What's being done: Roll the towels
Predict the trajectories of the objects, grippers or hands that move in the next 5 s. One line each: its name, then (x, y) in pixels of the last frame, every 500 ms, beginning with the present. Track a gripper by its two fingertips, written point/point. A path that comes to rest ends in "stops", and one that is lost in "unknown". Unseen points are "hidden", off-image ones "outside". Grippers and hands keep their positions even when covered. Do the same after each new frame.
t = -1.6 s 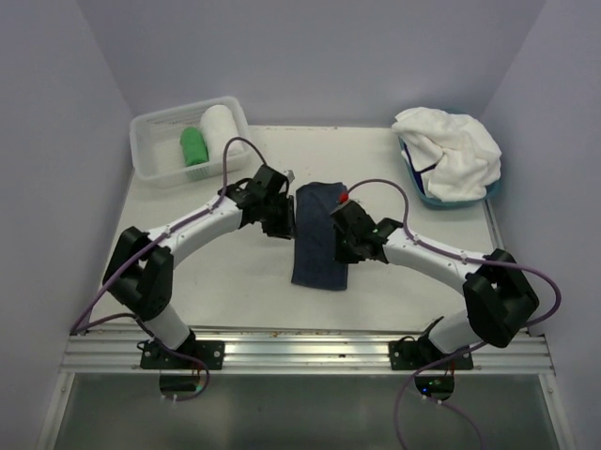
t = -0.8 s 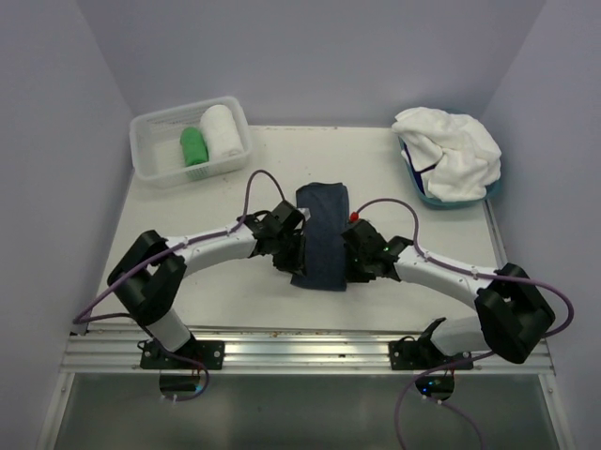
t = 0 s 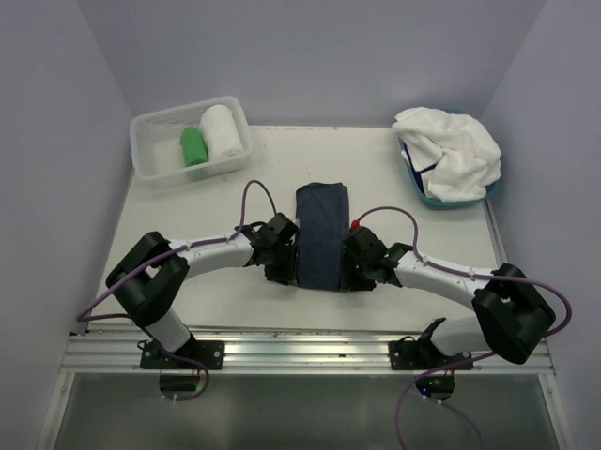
dark blue towel: (320, 236) (320, 232) (320, 227) (320, 223) (319, 220) (319, 220) (319, 220) (318, 218) (319, 221) (322, 236) (321, 237)
robot's left gripper: (288, 282)/(298, 283) (294, 282)/(295, 282) (294, 274)/(294, 274) (300, 243)/(300, 243) (296, 237)/(296, 237) (286, 233)/(299, 230) (300, 237)/(303, 236) (296, 230)/(302, 230) (298, 234)/(303, 234) (285, 234)/(290, 234) (268, 222)/(289, 219)
robot's right gripper: (339, 287)/(349, 288) (342, 286)/(342, 286) (340, 272)/(340, 272) (337, 247)/(337, 247) (341, 243)/(341, 243) (334, 233)/(351, 235) (337, 237)/(340, 237) (336, 236)/(337, 236) (328, 239)/(330, 239) (310, 262)/(312, 261) (301, 257)/(315, 253)

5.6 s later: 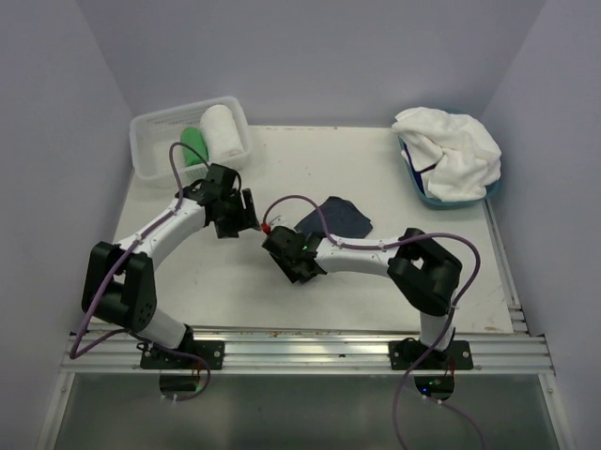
dark blue towel: (325, 235) (325, 235) (323, 236) (321, 238) (308, 247) stops
robot's left gripper: (239, 235)/(259, 228) (239, 247)/(259, 239) (240, 246)/(260, 238) (251, 256)/(269, 247) (264, 260)/(281, 251) (259, 260)/(278, 249) (267, 268)/(285, 256) (276, 261)/(278, 259) (273, 263)/(276, 261) (272, 263)/(275, 262) (263, 263)/(275, 255)
robot's right gripper: (295, 270)/(308, 260) (293, 270)/(308, 258) (293, 271)/(304, 261) (292, 267)/(292, 267) (284, 275)/(284, 275) (285, 274)/(285, 274) (285, 272)/(286, 272) (284, 275)/(292, 268) (278, 279)/(292, 265) (272, 280)/(281, 270) (278, 269)/(278, 268)

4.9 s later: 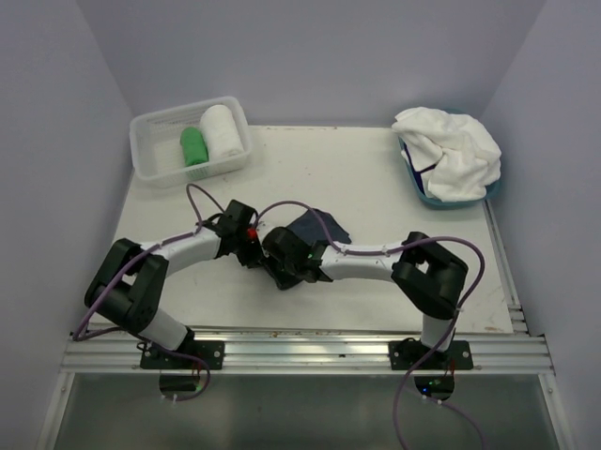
robot's left gripper: (268, 263)/(273, 260) (257, 257)/(272, 247) (269, 249)/(271, 248) (277, 242)/(278, 242) (279, 235)/(279, 235) (283, 236)/(283, 236) stops
robot's right gripper: (275, 273)/(275, 273) (281, 264)/(281, 264) (285, 256)/(285, 256) (285, 258)/(285, 258) (286, 257)/(286, 257) (291, 254)/(302, 255) (296, 255)/(296, 255) (297, 264)/(297, 264) (296, 258)/(300, 256) (280, 267)/(292, 257) (282, 267)/(294, 255)

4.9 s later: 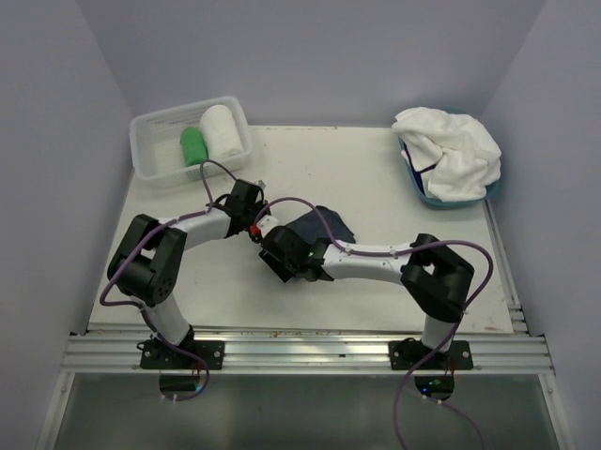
dark blue towel: (311, 241) (311, 241) (311, 241) (309, 247) (317, 252) (319, 254) (320, 253) (319, 254) (314, 252) stops
robot's left gripper: (282, 238)/(282, 238) (282, 239)/(282, 239) (282, 239)/(282, 239) (271, 235)/(284, 230) (267, 246)/(284, 237) (280, 250)/(293, 243) (288, 248)/(289, 248) (288, 249)/(288, 249) (285, 254)/(285, 254) stops
robot's right gripper: (282, 267)/(294, 255) (282, 262)/(295, 249) (288, 260)/(290, 258) (293, 263)/(295, 262) (297, 264)/(299, 264) (295, 266)/(296, 266) (307, 249)/(327, 248) (347, 255)/(360, 256) (346, 246)/(346, 246) (314, 248)/(332, 239) (287, 274)/(300, 258)

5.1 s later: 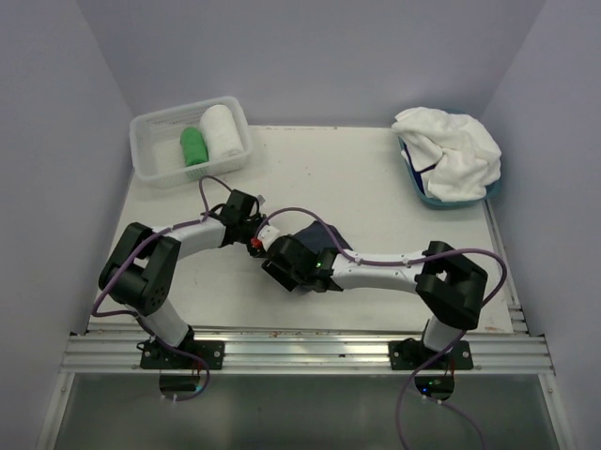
robot's left gripper: (283, 254)/(284, 254) (282, 254)/(284, 253) (271, 250)/(288, 240) (280, 255)/(295, 243) (298, 246)/(299, 245) (297, 247)/(297, 247) (286, 253)/(286, 252) (282, 257)/(282, 256) (282, 257)/(282, 256) (276, 259)/(283, 253) (273, 259)/(290, 244)
robot's right gripper: (285, 274)/(297, 259) (290, 264)/(290, 264) (299, 255)/(300, 254) (299, 254)/(300, 254) (300, 251)/(313, 253) (336, 255)/(356, 255) (335, 243)/(335, 243) (307, 243)/(324, 233) (289, 284)/(302, 265) (294, 269)/(295, 268) (300, 261)/(301, 260)

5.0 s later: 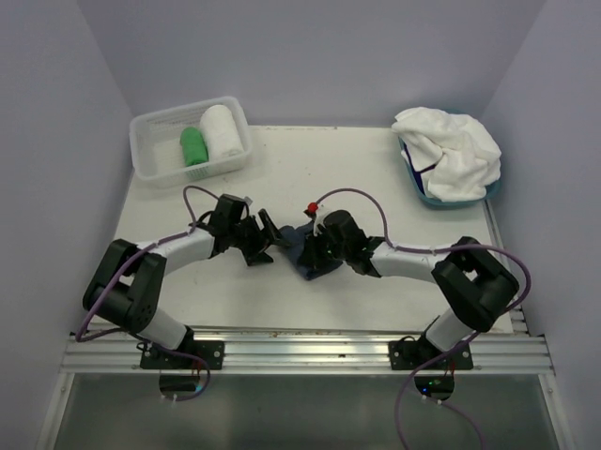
dark blue towel: (311, 249) (311, 251) (311, 253) (307, 252) (307, 251) (309, 251) (306, 253) stops
robot's left gripper: (273, 259)/(290, 244) (283, 258)/(293, 248) (288, 249)/(294, 244) (288, 249)/(294, 244) (286, 251)/(295, 244) (278, 246)/(294, 231) (284, 253)/(301, 239) (288, 255)/(298, 246) (287, 255)/(297, 247) (286, 256)/(297, 247) (283, 257)/(300, 242)
robot's right gripper: (300, 261)/(301, 260) (298, 266)/(299, 266) (304, 263)/(322, 255) (284, 270)/(302, 251) (298, 258)/(300, 257) (306, 254)/(307, 253) (302, 255)/(303, 255) (299, 258)/(310, 256) (281, 264)/(303, 246) (294, 271)/(303, 261) (303, 261)/(308, 259)

